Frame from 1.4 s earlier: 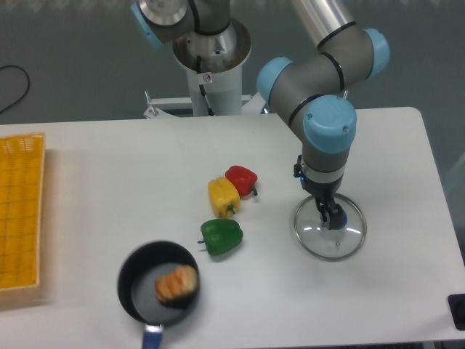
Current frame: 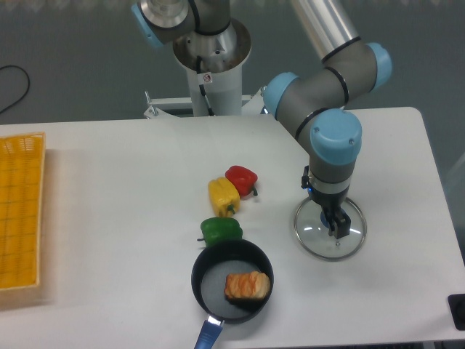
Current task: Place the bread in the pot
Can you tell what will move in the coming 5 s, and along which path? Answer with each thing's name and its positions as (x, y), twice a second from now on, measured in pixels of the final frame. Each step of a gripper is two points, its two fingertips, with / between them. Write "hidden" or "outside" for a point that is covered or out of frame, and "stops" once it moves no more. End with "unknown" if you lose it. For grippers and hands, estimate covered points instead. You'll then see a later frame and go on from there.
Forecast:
gripper: (334, 232)/(315, 198) (340, 233)/(324, 199) (343, 231)/(327, 197) (340, 231)/(325, 197) (332, 234)/(319, 205) (307, 221)/(307, 221) (246, 236)/(246, 236) (238, 258)/(238, 258) (251, 268)/(231, 236) (284, 245)/(263, 212) (317, 237)/(298, 203)

